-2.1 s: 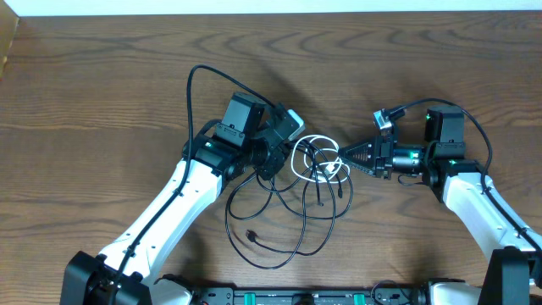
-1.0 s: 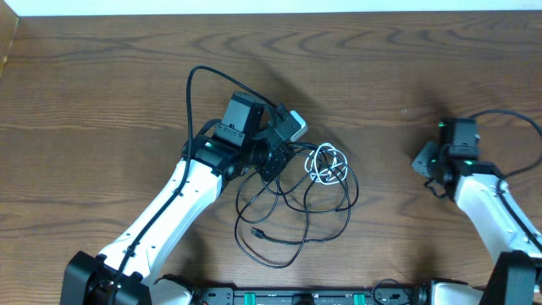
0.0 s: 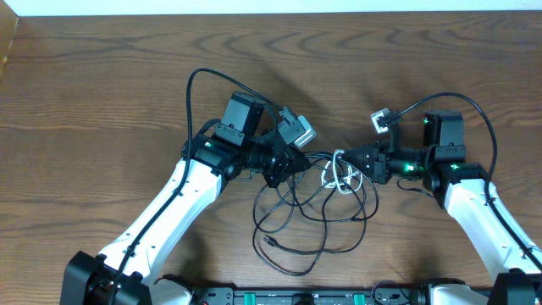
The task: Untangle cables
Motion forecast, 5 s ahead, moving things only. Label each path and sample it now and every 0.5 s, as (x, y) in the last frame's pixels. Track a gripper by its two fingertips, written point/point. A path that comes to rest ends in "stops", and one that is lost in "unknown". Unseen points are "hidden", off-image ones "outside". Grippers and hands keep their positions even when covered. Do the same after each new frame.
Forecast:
white cable: (341, 174) (351, 164) (350, 175) (344, 168) (341, 159) (343, 152) (345, 146) (387, 133) (340, 139) (305, 138) (322, 119)
black cable bundle: (313, 207) (327, 207) (318, 213) (315, 207) (316, 201) (323, 197) (329, 192) (336, 189) (314, 181) (304, 168) (319, 149)
robot's left gripper: (309, 163)/(310, 165) (312, 169)/(313, 171) (312, 171)/(313, 173) (303, 159)/(304, 161) (306, 158)/(307, 160) (308, 160)/(309, 162) (301, 164)/(302, 166) (292, 170)/(293, 171) (250, 153)/(252, 153) (282, 124)/(284, 124) (287, 121)/(288, 121)
robot's right gripper: (345, 154)/(345, 154) (412, 121)/(416, 123) (373, 134)/(382, 133) (354, 156)/(356, 157) (339, 153)/(343, 157) (325, 164)/(327, 165) (350, 124)/(350, 124) (454, 77)/(454, 77) outside (456, 94)/(455, 98) (350, 137)/(359, 146)

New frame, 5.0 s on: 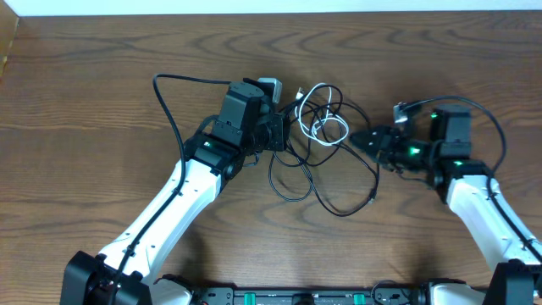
white cable: (322, 119) (326, 123) (355, 133) (410, 140) (358, 147) (329, 155) (325, 161) (315, 161) (317, 154) (320, 138) (317, 135)
black cable bundle: (319, 149) (321, 155) (310, 166) (295, 168) (299, 173) (302, 179) (302, 185) (302, 188) (305, 182) (311, 168) (311, 166)
robot's left gripper: (287, 121)/(288, 121) (291, 123)/(292, 124) (265, 137)/(267, 137) (225, 132)/(226, 132) (225, 124)/(227, 124) (282, 142)/(284, 143) (284, 143)/(285, 144) (285, 144)/(286, 144) (285, 144)/(286, 144) (302, 128)/(303, 128) (302, 118)/(303, 118)
robot's right gripper: (350, 137)/(359, 146) (342, 135)/(348, 142) (437, 120)/(437, 120) outside (498, 128)/(501, 133) (398, 120)/(404, 122) (308, 169)/(316, 158) (299, 164)/(312, 154) (287, 165)/(296, 156) (311, 139)/(323, 135) (309, 159)/(315, 171)

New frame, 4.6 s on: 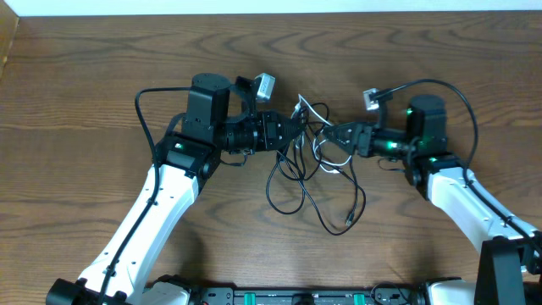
white cable: (320, 140) (316, 133) (311, 126) (310, 123) (309, 122) (309, 121) (304, 122) (301, 126) (323, 133) (325, 145) (318, 148)
black cable bundle: (312, 169) (311, 165) (310, 162) (310, 161) (309, 160) (308, 159) (299, 158) (290, 156) (308, 161) (302, 168) (295, 169)
robot's left gripper: (303, 128)/(304, 128) (302, 118)/(303, 117) (302, 117)/(303, 117) (302, 117)/(303, 117) (302, 117)/(303, 117) (302, 117)/(303, 117) (302, 117)/(303, 117) (263, 114)/(264, 114) (307, 116)/(308, 117) (279, 129)/(305, 134) (231, 157)/(265, 153)
robot's right gripper: (324, 132)/(333, 132) (300, 162)/(308, 178) (304, 144)/(311, 164) (301, 141)/(305, 159) (292, 136)/(295, 154) (290, 132)/(291, 151) (289, 139)/(289, 139) (335, 155)/(335, 155) (359, 150)/(359, 150) (358, 150)/(359, 150) (357, 143)/(364, 143)

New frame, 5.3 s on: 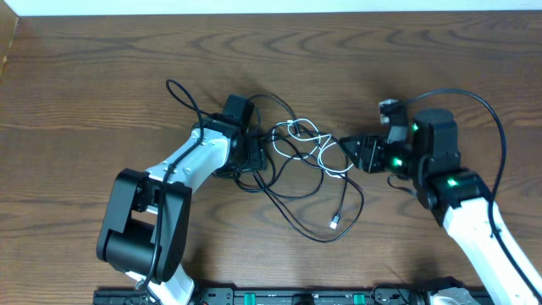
white cable: (316, 148) (318, 135) (328, 141) (328, 151) (324, 147) (321, 143) stops
black cable bundle: (295, 169) (299, 149) (305, 145) (306, 153) (304, 150) (304, 148) (307, 151) (308, 154) (308, 159) stops
robot's left gripper: (236, 168)/(260, 164) (255, 161)/(256, 161) (275, 140)/(276, 140) stops
robot's right gripper: (341, 140)/(354, 140) (348, 137)/(353, 138) (337, 140)/(338, 140) (289, 149)/(299, 141) (298, 135)/(315, 128) (297, 122)/(298, 122) (298, 117)/(298, 117) (305, 124)/(307, 120) (320, 130)/(343, 126) (289, 145)/(312, 137) (285, 139)/(310, 135)

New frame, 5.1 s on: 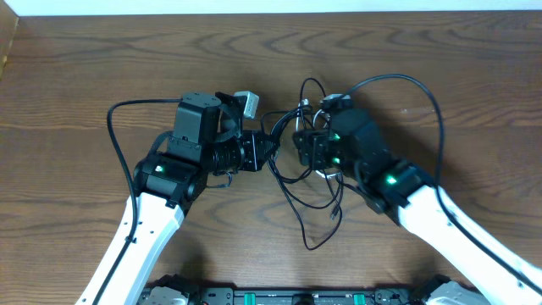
white cable: (320, 142) (320, 142) (318, 137) (319, 135) (328, 147) (345, 138) (368, 114) (391, 90) (457, 91) (534, 98) (531, 115)
black cable bundle: (308, 161) (308, 161) (306, 156) (304, 151) (308, 158) (310, 165) (311, 172) (312, 179) (302, 177) (288, 174) (289, 174)
robot's left gripper: (277, 142)/(278, 143) (277, 142)/(278, 143) (277, 142)/(278, 142) (276, 144)/(277, 144) (275, 145)/(277, 145) (270, 141)/(271, 141) (283, 145)/(284, 145) (278, 151)/(280, 151) (247, 148)/(249, 148) (236, 153)/(237, 153) (238, 156)/(239, 156)
robot's right gripper: (296, 136)/(322, 133) (296, 143)/(307, 142) (288, 136)/(305, 135) (284, 123)/(302, 121) (292, 136)/(292, 136) (336, 130)/(336, 130) (342, 117)/(342, 117) (532, 6)/(532, 6) outside outside outside

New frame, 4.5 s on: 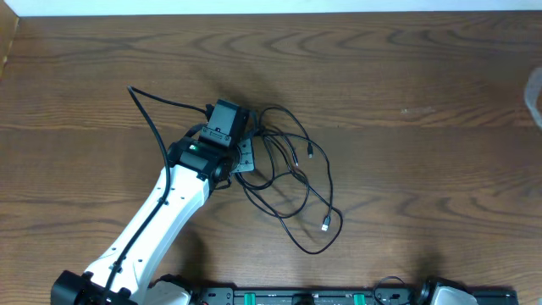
white cable: (534, 98) (531, 115) (533, 144) (537, 164) hidden hidden (539, 164) stops
black cable bundle: (288, 174) (289, 174) (290, 175) (290, 174) (304, 165) (316, 158) (318, 158) (319, 159) (321, 161) (328, 161) (335, 157)
robot's left gripper: (236, 153)/(237, 153) (238, 156)/(239, 156) (240, 155)/(241, 155) (240, 155)/(241, 154) (270, 133)/(271, 133) (300, 123)/(301, 123) (302, 124)/(303, 124) (302, 124)/(303, 124) (302, 124)/(303, 124) (310, 119)/(311, 119) (335, 125)/(335, 127)
robot's right gripper: outside outside outside outside outside (404, 102)/(433, 121) (336, 170)/(358, 155) (329, 181)/(340, 170) (341, 162)/(341, 162) (388, 139)/(397, 137) (358, 135)/(373, 141)

